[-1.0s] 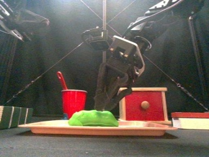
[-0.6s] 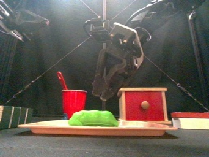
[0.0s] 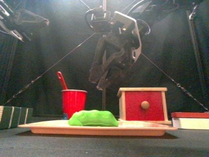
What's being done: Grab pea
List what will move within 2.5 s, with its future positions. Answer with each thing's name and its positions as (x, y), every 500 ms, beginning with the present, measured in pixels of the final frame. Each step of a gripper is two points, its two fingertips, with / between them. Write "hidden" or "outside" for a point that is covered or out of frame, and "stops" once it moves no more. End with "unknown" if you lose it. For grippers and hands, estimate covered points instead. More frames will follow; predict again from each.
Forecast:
right gripper: (92, 82)/(100, 89) (90, 97)/(97, 101) (93, 116)/(99, 116) (95, 123)/(101, 120) (97, 126)/(102, 122) (97, 126)/(101, 122)

